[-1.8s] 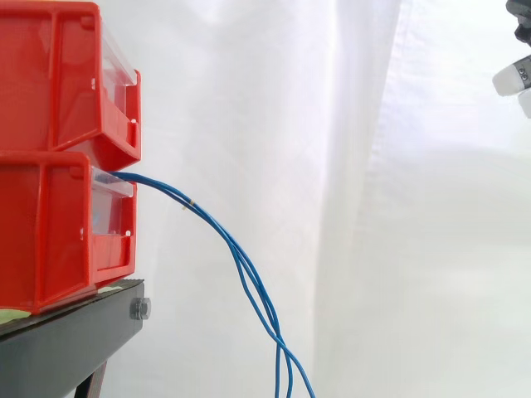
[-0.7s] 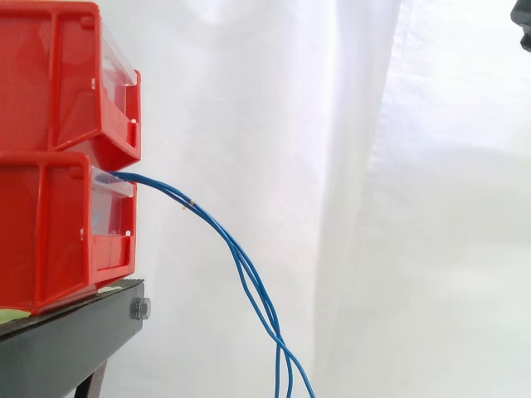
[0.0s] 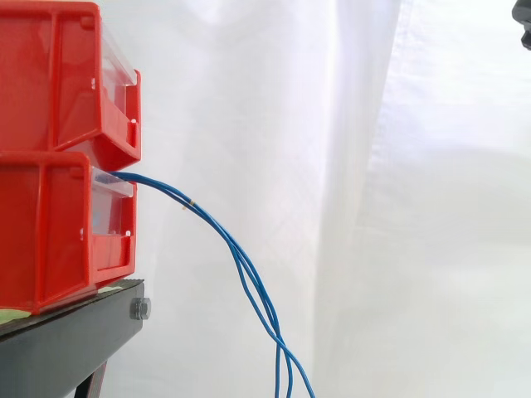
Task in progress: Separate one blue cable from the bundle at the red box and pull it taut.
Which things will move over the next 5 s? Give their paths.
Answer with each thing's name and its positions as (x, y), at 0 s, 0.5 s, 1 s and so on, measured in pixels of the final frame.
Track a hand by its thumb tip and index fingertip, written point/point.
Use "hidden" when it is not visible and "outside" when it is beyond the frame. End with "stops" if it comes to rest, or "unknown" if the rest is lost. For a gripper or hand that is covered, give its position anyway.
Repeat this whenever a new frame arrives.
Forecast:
five-fingered robot hand: outside outside (529, 0)/(496, 2) (527, 0)/(440, 0) (506, 0)/(403, 34) (481, 0)/(370, 81) (421, 23)/(322, 113) (392, 79)/(298, 165) (363, 135)/(275, 216) (332, 176)/(248, 258) (299, 208)/(218, 293)

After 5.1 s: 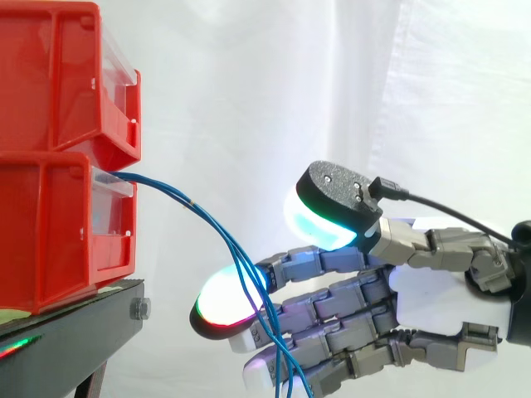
five-fingered robot hand: (293, 214)/(212, 300) (262, 239)/(174, 323) (253, 227)/(158, 319) (252, 210)/(166, 294) (251, 192)/(174, 269) (245, 189)/(171, 262) (235, 181)/(165, 251) (231, 182)/(165, 248) (232, 191)/(170, 251) (232, 199)/(176, 255) (232, 203)/(179, 255)

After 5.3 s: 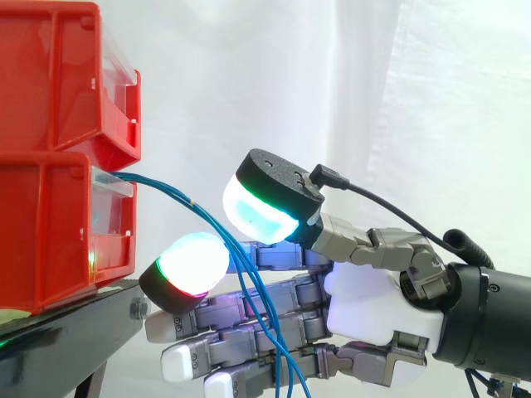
blue cable: (245, 259) (245, 259) (245, 259) (246, 258) (246, 257) (246, 257) (246, 258) (246, 257) (246, 257) (253, 250) (258, 245)
blue cable with yellow tape: (236, 260) (236, 260) (236, 260) (236, 260) (236, 260) (236, 260) (236, 260) (236, 260) (236, 260) (243, 258) (249, 257)
blue cable: (241, 260) (241, 260) (241, 260) (242, 259) (243, 259) (243, 259) (243, 259) (243, 259) (243, 259) (250, 251) (254, 244)
five-fingered robot hand: (231, 204)/(179, 255) (226, 201)/(178, 248) (218, 197)/(171, 249) (216, 177)/(165, 236) (217, 168)/(166, 232) (217, 171)/(169, 234) (218, 178)/(171, 237) (216, 184)/(172, 237) (213, 190)/(173, 236) (208, 193)/(173, 227) (207, 174)/(171, 217)

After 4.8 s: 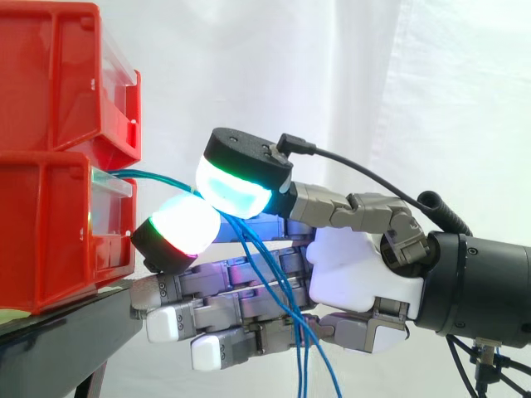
blue cable: (257, 244) (259, 246) (252, 251) (250, 253) (254, 244) (261, 239) (267, 236) (272, 232) (277, 227) (287, 226) (280, 228)
blue cable with yellow tape: (250, 257) (248, 257) (244, 258) (237, 259) (242, 255) (247, 250) (249, 248) (255, 245) (266, 242) (232, 247) (233, 248)
blue cable: (253, 244) (255, 245) (249, 251) (245, 254) (248, 248) (251, 241) (257, 238) (264, 233) (271, 226) (282, 226) (276, 228)
five-fingered robot hand: (205, 186)/(171, 216) (209, 158)/(170, 218) (201, 186)/(171, 222) (200, 192)/(172, 228) (201, 184)/(174, 219) (214, 189)/(186, 217) (222, 195)/(193, 214) (222, 184)/(197, 209) (218, 163)/(203, 202) (233, 207)/(207, 199) (217, 173)/(206, 203)

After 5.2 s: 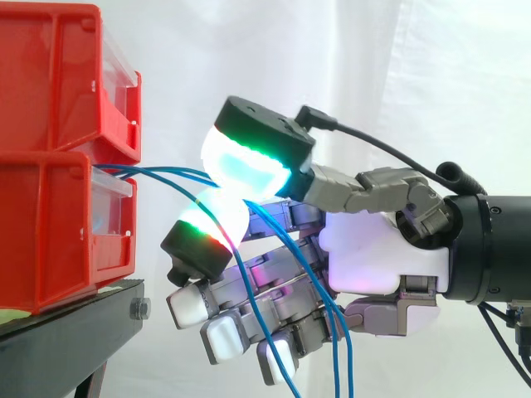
blue cable: (277, 229) (274, 231) (274, 234) (272, 238) (262, 246) (260, 247) (274, 236) (286, 227) (282, 226) (295, 235) (307, 243)
blue cable with yellow tape: (233, 248) (228, 250) (227, 250) (226, 251) (223, 252) (222, 253) (221, 253) (218, 253) (207, 252) (215, 252) (222, 253)
blue cable: (274, 229) (270, 232) (270, 235) (268, 239) (254, 249) (238, 258) (240, 257) (233, 259) (189, 271) (187, 272) (184, 273)
five-fingered robot hand: (211, 159)/(206, 205) (204, 166)/(205, 211) (202, 170)/(202, 213) (202, 175)/(199, 217) (208, 193)/(201, 232) (225, 215)/(209, 240) (253, 231)/(223, 233) (268, 227)/(235, 227) (229, 143)/(238, 225) (231, 165)/(241, 230) (232, 186)/(244, 236)

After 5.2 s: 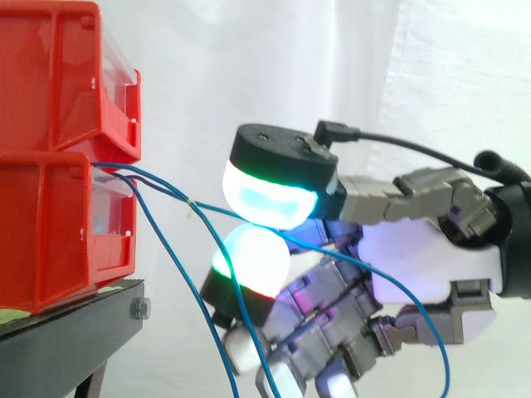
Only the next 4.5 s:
blue cable: (312, 247) (294, 275) (310, 245) (361, 187) (378, 167) (372, 177) (366, 187) (355, 184) (357, 180) (357, 196)
five-fingered robot hand: (233, 194)/(246, 238) (249, 230)/(250, 271) (267, 199)/(265, 241) (324, 149)/(322, 192) (362, 139)/(355, 178) (359, 150)/(352, 188) (356, 161)/(348, 197) (356, 163)/(347, 199) (357, 157)/(347, 195) (363, 177)/(352, 212)

